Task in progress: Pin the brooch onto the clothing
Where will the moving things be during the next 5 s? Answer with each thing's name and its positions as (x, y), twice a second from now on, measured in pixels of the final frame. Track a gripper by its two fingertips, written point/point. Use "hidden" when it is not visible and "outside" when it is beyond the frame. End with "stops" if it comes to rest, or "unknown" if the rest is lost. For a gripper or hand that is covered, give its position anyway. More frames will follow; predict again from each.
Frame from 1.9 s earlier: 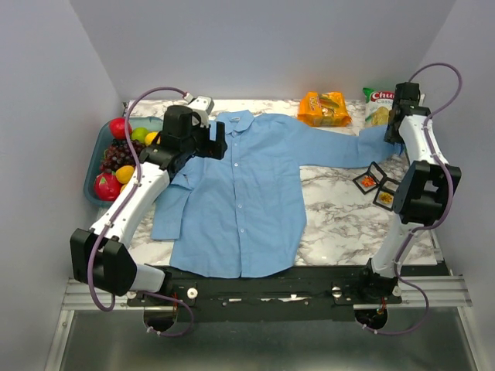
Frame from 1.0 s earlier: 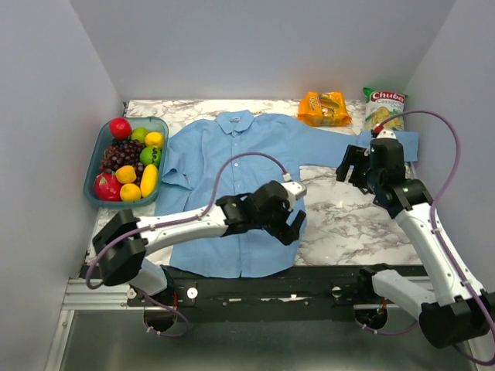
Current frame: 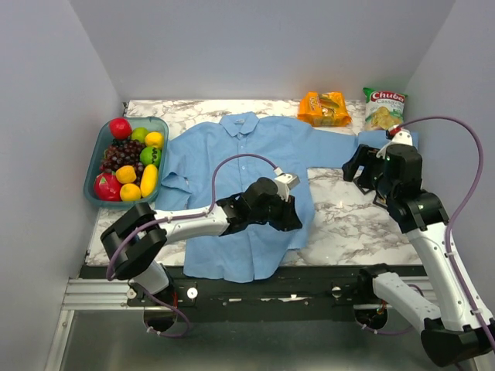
red maple-leaf brooch: hidden hidden (367, 182) (370, 180) (370, 182) (370, 183) (371, 183) (372, 183) (372, 183) (366, 183) (348, 182)
black hinged display box: (370, 178) hidden (370, 178) (371, 177) (372, 178) (372, 178) (372, 179) (373, 179) (373, 179) (368, 178) (351, 178)
robot's left gripper: (300, 225)/(302, 226) (275, 209)/(293, 222) (206, 157)/(230, 163) (203, 162)/(226, 168) stops
robot's right gripper: (346, 165)/(368, 171) (338, 176)/(361, 180) (352, 169)/(372, 176) (360, 171)/(378, 177) (364, 178)/(379, 183) (365, 178)/(379, 184) (366, 181)/(377, 185) (370, 182)/(372, 183) (371, 181)/(374, 182) (360, 181)/(363, 182) (337, 182)/(341, 183)

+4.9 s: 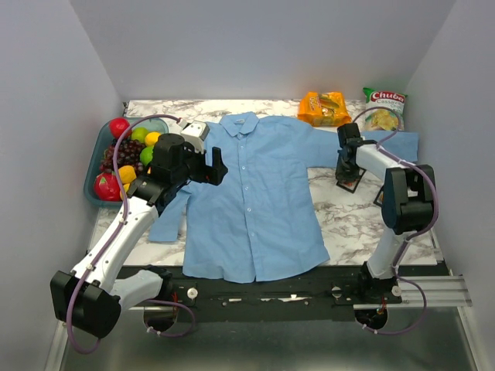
black hinged display box: (351, 178) (348, 177) (346, 177) (345, 177) (345, 175) (343, 174) (343, 174) (343, 173) (341, 172) (341, 169) (340, 174)
robot's right gripper: (342, 181)/(345, 182) (337, 174)/(348, 176) (338, 181)/(352, 184) (340, 182)/(349, 184) (341, 182)/(343, 183) (341, 178)/(346, 179) (338, 178)/(355, 182) (342, 180)/(353, 181) (343, 179)/(353, 181) (344, 174)/(354, 175) (339, 183)/(353, 186)

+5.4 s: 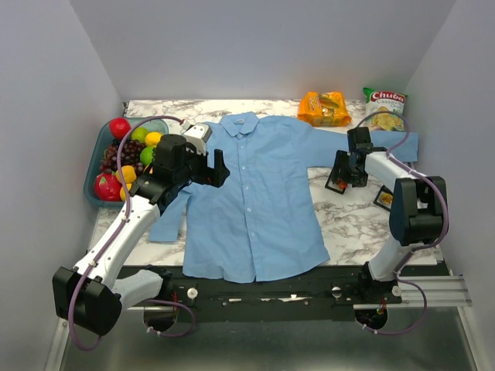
red maple-leaf brooch: (342, 184) (342, 183) (345, 181) (344, 181) (344, 182) (345, 182) (348, 183) (351, 185) stops
robot's right gripper: (335, 182)/(352, 186) (337, 181)/(349, 184) (341, 180)/(351, 183) (342, 177)/(354, 180) (339, 182)/(352, 186) (343, 183)/(348, 184) (349, 177)/(351, 178) (343, 183)/(356, 187) (347, 185)/(360, 189) stops

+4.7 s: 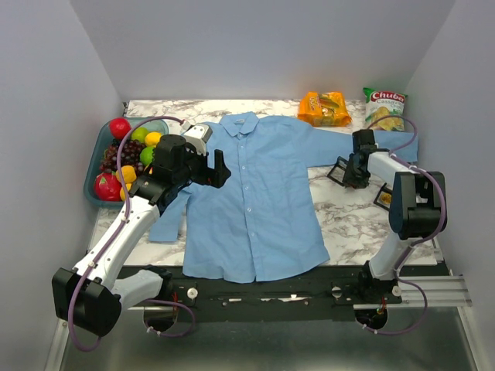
red maple-leaf brooch: (353, 185) (353, 187) (360, 191) (359, 191) (359, 190) (360, 191) (361, 190) (361, 190) (361, 190) (360, 191) (358, 194)
robot's right gripper: (348, 185)/(356, 187) (350, 189)/(355, 190) (339, 188)/(343, 189) (347, 186)/(365, 192) (351, 186)/(367, 196) (357, 188)/(370, 198) (359, 187)/(368, 194) stops

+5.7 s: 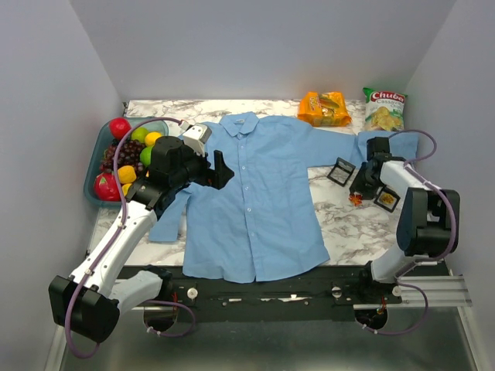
red maple-leaf brooch: (356, 199) (291, 179) (239, 173) (238, 171) (238, 172) (238, 172) (236, 171) (232, 170) (229, 170) (230, 174) hidden
robot's left gripper: (212, 164)/(233, 172) (231, 173)/(248, 185) (229, 170)/(243, 178) (233, 172)/(238, 175) (234, 173)/(234, 173) (234, 174)/(234, 174) (235, 174)/(238, 175) (235, 175)/(235, 175) (232, 177)/(232, 177) (230, 179)/(230, 179) (229, 180)/(229, 181)
robot's right gripper: (353, 194)/(360, 198) (282, 169)/(290, 171) (234, 166)/(241, 168) (232, 165)/(239, 166) (232, 165)/(239, 166) (232, 165)/(239, 167) (230, 166)/(237, 167) (227, 166)/(239, 169) (229, 168)/(243, 172) (225, 168)/(237, 173) (223, 172)/(230, 176)

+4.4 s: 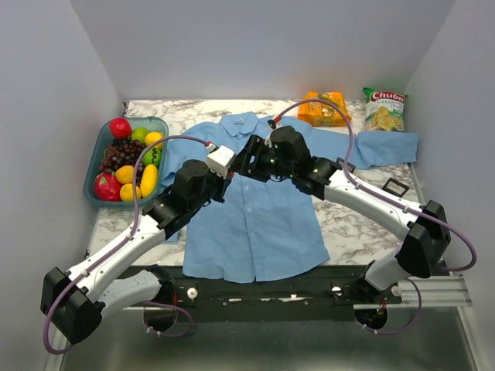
red maple-leaf brooch: (230, 174) hidden hidden hidden (245, 207) (247, 199) (248, 193) (250, 188) (250, 188) (251, 191) (254, 193)
robot's left gripper: (230, 179)/(230, 179) (229, 180)/(229, 180) (228, 182)/(228, 182) (229, 182)/(245, 193) (228, 185)/(248, 196) (221, 182)/(238, 183) (239, 186)/(247, 187) (242, 193)/(247, 193) (245, 191)/(247, 191) (247, 192)/(247, 192) (250, 194)/(250, 194)
robot's right gripper: (226, 167)/(238, 172) (223, 171)/(231, 176) (223, 175)/(228, 178) (231, 186)/(231, 186) (245, 203)/(245, 203) (249, 183)/(249, 183) (251, 180)/(251, 180) (251, 180)/(251, 180) (251, 181)/(251, 181) (252, 182)/(252, 182) (263, 179)/(273, 178)

